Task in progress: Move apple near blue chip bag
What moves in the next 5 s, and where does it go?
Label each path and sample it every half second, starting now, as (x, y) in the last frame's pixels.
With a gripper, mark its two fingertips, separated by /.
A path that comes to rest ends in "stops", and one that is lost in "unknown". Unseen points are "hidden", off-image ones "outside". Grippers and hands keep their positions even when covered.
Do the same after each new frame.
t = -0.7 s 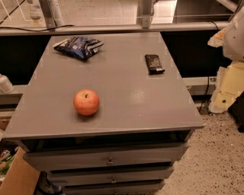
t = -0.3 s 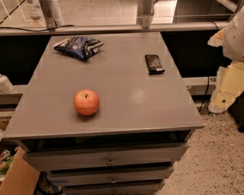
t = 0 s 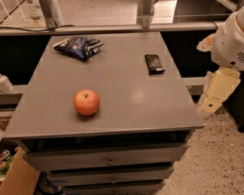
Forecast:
red apple: (87, 102) (87, 102) (87, 102) (87, 102) (87, 102) (87, 102) (87, 102) (85, 103) (80, 106) (85, 101) (98, 88)
robot gripper: (201, 113)/(198, 47) (169, 120)/(170, 57) (136, 128)/(141, 66) (132, 130)/(139, 66) (118, 129)/(130, 69) (100, 128)/(116, 73) (82, 127)/(103, 76) (74, 126)/(94, 82) (69, 120)/(82, 94) (74, 114)/(87, 89) (86, 102)/(101, 77)

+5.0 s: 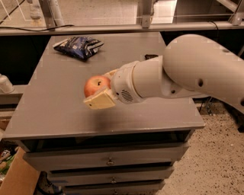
red apple: (98, 88) (100, 79) (102, 70) (102, 61) (100, 55) (97, 50) stops
robot gripper: (86, 102)/(101, 77) (89, 93)/(103, 69) (91, 83)/(104, 61) (93, 71)/(104, 53) (92, 64)/(102, 48) (90, 58)/(99, 44) (89, 57)/(98, 43) (89, 57)/(98, 42) (89, 58)/(98, 42) (87, 63)/(102, 38) (96, 63)/(112, 37)

